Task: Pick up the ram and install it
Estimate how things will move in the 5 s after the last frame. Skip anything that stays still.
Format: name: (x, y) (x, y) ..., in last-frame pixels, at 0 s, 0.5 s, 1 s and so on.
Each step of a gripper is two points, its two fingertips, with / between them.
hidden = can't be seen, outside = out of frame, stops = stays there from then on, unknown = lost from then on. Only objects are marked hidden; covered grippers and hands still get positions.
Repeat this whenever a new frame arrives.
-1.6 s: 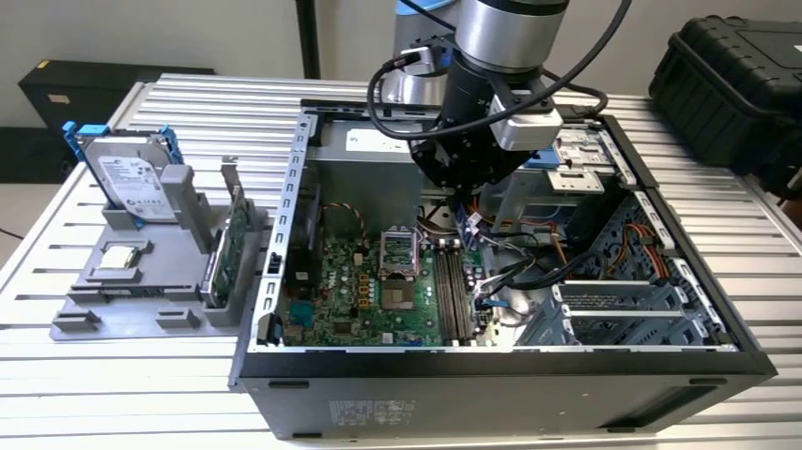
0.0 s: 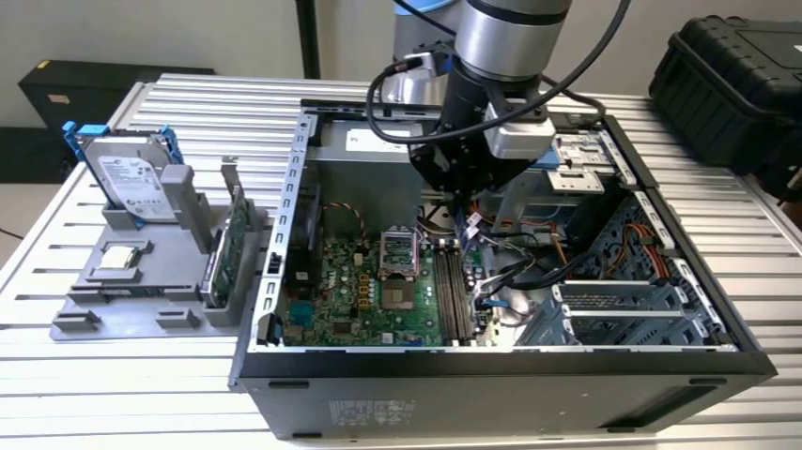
blue RAM stick: (461, 226) (462, 230) (465, 234) (470, 238) (471, 240) (473, 242) (474, 245) stops
gripper: (453, 212)/(453, 212) (454, 215)/(454, 215) (458, 217)/(458, 217) (462, 220)/(462, 220) (466, 222)/(466, 222) (468, 224)/(468, 224) (469, 227)/(469, 227) stops

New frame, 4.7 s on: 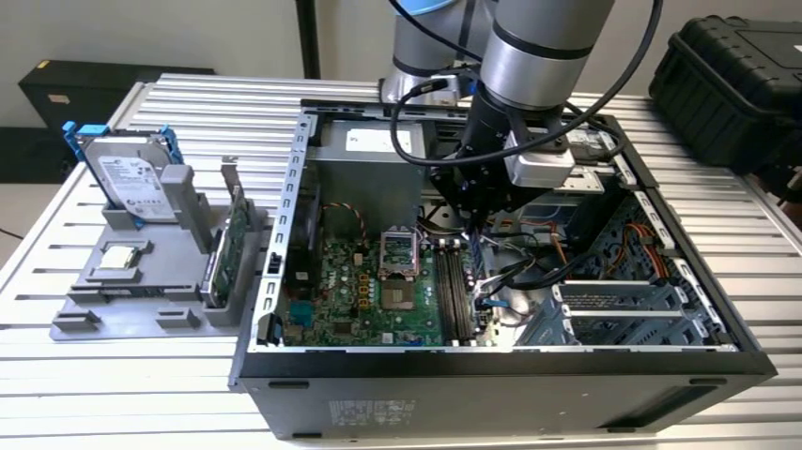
blue RAM stick: (475, 247) (475, 251) (476, 254) (476, 257) (476, 261) (476, 264) (475, 267) (475, 269) (474, 274) (473, 278) (471, 283)
gripper: (470, 230)/(470, 230) (470, 231)/(470, 231) (470, 236)/(470, 236) (470, 241)/(470, 241) (470, 246)/(470, 246) (471, 248)/(471, 248) (470, 252)/(470, 252) (470, 256)/(470, 256) (470, 261)/(470, 261) (469, 267)/(469, 267) (468, 271)/(468, 271)

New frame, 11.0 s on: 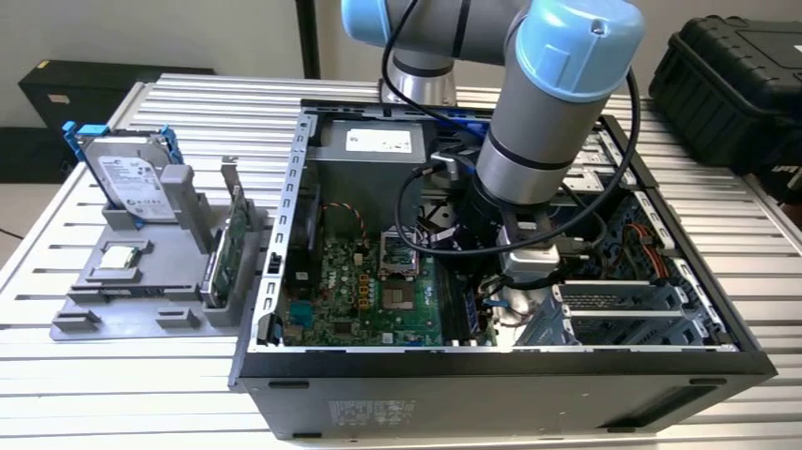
gripper: (466, 289)/(466, 289) (466, 289)/(466, 289) (466, 289)/(466, 289) (466, 290)/(466, 290) (465, 291)/(465, 291) (465, 291)/(465, 291) (433, 284)/(501, 287) (433, 284)/(501, 287) (433, 285)/(501, 287) (433, 285)/(501, 287) (435, 279)/(504, 281)

